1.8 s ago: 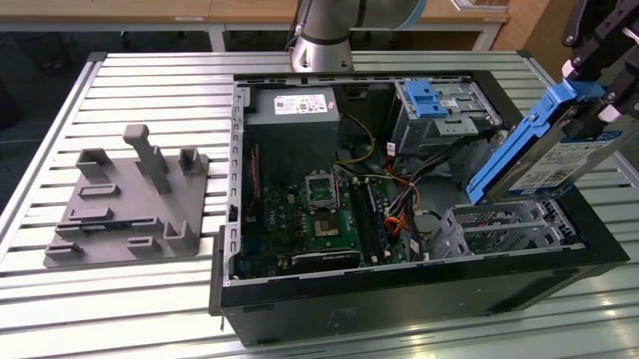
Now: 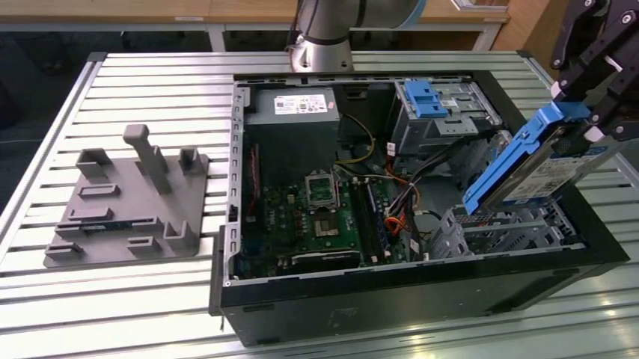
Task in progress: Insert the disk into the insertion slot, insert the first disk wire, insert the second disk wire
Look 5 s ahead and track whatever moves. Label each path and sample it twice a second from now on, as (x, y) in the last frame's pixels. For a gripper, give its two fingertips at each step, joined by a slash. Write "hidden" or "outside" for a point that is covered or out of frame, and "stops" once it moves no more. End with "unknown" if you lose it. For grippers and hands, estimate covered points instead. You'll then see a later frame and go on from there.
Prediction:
hard disk in blue caddy: (554, 161) (553, 161) (551, 164) (548, 168) (546, 169) (545, 171) (543, 173) (542, 174) (540, 176) (538, 178) (535, 179)
gripper: (544, 126)/(561, 148) (543, 126)/(560, 149) (540, 130)/(557, 152) (538, 133)/(555, 156) (537, 136)/(553, 158) (535, 138)/(551, 160) (534, 140)/(550, 162) (533, 141)/(549, 164) (532, 143)/(548, 165) (530, 146)/(545, 168) (527, 149)/(542, 171)

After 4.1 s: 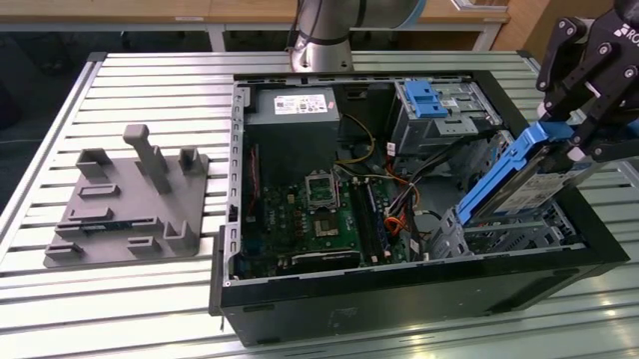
hard disk in blue caddy: (540, 176) (537, 178) (535, 179) (534, 181) (536, 181) (534, 185) (529, 191) (525, 196) (521, 201) (516, 206) (513, 208)
gripper: (532, 143)/(547, 166) (529, 147)/(544, 169) (527, 149)/(542, 171) (523, 147)/(538, 170) (525, 147)/(540, 169) (524, 152)/(539, 174) (521, 159)/(535, 181) (517, 166)/(531, 188) (513, 173)/(526, 195) (511, 177)/(524, 199) (511, 176)/(525, 202)

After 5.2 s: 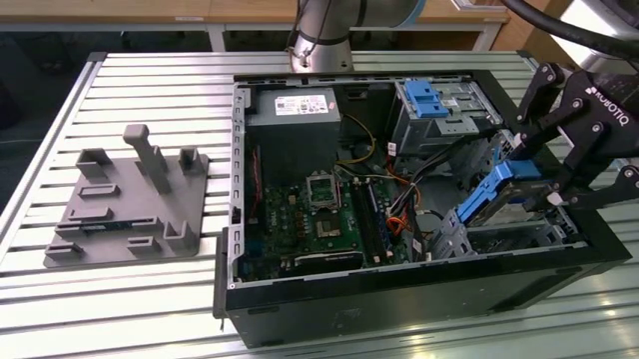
hard disk in blue caddy: (511, 209) (498, 221) (486, 233) (475, 242) stops
gripper: (510, 174)/(527, 205) (507, 165)/(535, 212) (507, 162)/(537, 214) (507, 162)/(537, 214) (507, 162)/(537, 214) (507, 162)/(537, 214) (514, 162)/(546, 214) (521, 162)/(552, 213) (523, 163)/(550, 214) (528, 172)/(558, 222) (526, 173)/(558, 219)

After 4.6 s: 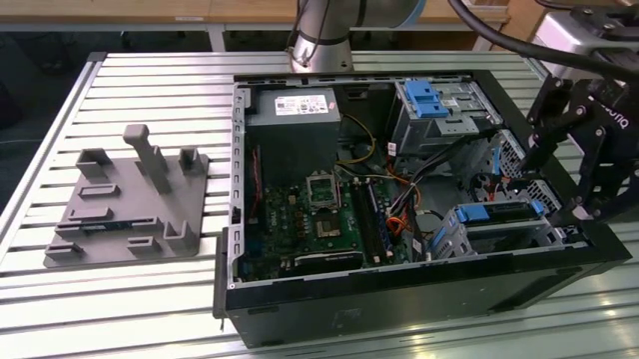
gripper: (528, 173)/(559, 223) (524, 172)/(557, 217) (518, 166)/(547, 205) (527, 167)/(551, 199) (530, 165)/(554, 195) (519, 157)/(540, 185) (516, 163)/(533, 186) (518, 165)/(536, 188) (517, 168)/(534, 191) (517, 171)/(531, 189) (515, 173)/(528, 191)

